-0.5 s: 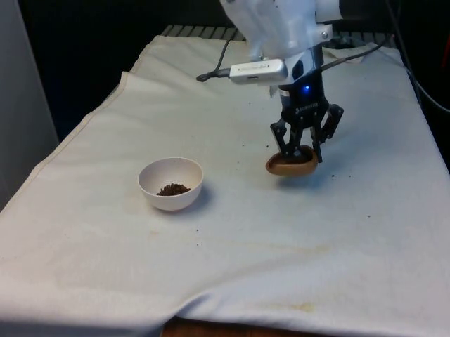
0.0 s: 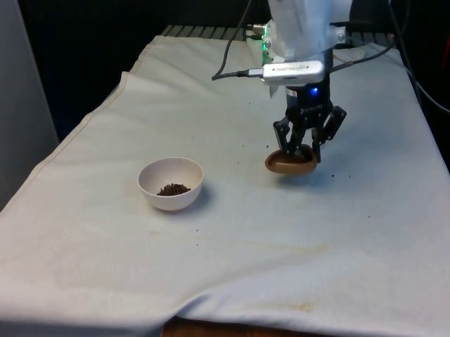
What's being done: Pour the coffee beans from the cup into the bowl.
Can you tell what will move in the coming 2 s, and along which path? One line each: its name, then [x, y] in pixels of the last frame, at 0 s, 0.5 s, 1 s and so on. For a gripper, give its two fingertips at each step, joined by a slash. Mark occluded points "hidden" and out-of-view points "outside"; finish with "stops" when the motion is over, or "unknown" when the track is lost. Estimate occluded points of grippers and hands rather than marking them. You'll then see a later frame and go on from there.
brown wooden cup: [292, 161] [291, 159] [290, 169] [289, 173] [289, 173]
robot gripper: [300, 159]/[318, 161] [300, 158]/[316, 161] [301, 163]/[320, 161] [293, 164]/[329, 157] [290, 153]/[336, 144]

